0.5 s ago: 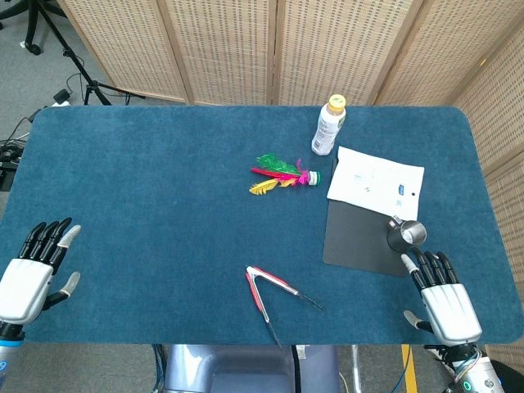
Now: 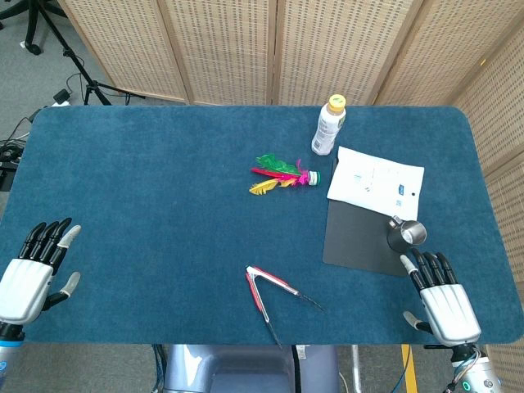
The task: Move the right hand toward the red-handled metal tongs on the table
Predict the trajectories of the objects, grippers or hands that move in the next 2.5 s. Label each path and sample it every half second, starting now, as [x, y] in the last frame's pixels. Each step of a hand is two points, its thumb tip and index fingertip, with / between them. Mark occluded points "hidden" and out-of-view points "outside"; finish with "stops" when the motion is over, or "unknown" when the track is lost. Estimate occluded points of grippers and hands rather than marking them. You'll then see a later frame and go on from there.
right robot hand: [405, 313]/[402, 256] [404, 311]/[402, 255] [393, 285]/[391, 232] [377, 291]/[368, 244] [350, 290]/[337, 248] [349, 284]/[337, 244]

